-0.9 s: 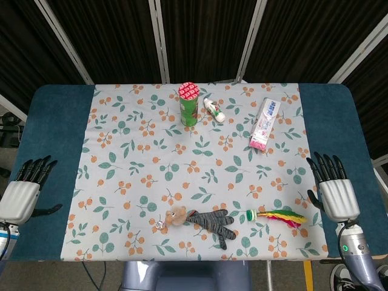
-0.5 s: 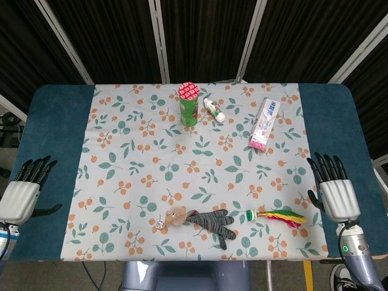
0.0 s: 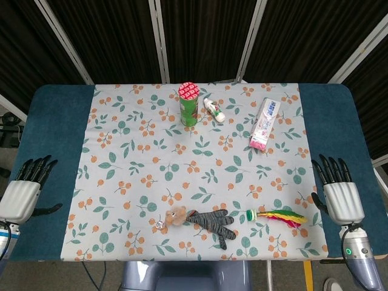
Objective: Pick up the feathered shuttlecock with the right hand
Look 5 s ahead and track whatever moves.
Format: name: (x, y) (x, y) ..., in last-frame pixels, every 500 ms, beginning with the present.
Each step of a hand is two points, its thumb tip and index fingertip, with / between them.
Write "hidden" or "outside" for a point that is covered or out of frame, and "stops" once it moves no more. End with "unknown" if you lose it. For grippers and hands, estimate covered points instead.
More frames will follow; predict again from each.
right robot hand: (313, 193)/(312, 160) (310, 210)/(306, 187) (297, 215)/(293, 197) (289, 221)/(286, 204) (293, 223)/(290, 207) (296, 221)/(294, 206) (296, 223)/(294, 209) (296, 223)/(295, 210) (296, 221)/(295, 211) stops

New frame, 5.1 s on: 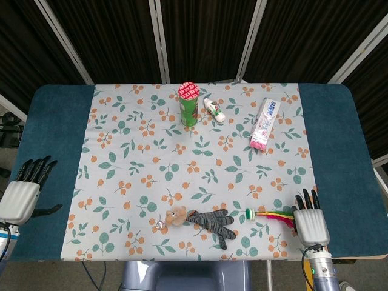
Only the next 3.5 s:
colorful feathered shuttlecock: (277, 217) (276, 207) (281, 198) (289, 179) (295, 177) (288, 181) (288, 184) (288, 186)
right robot hand: (295, 218)/(293, 210) (293, 204)/(292, 195) (292, 191)/(289, 183) (296, 180)/(294, 173) (296, 179)/(294, 171) (295, 183)/(293, 175) (294, 190)/(287, 175) (296, 195)/(286, 170)

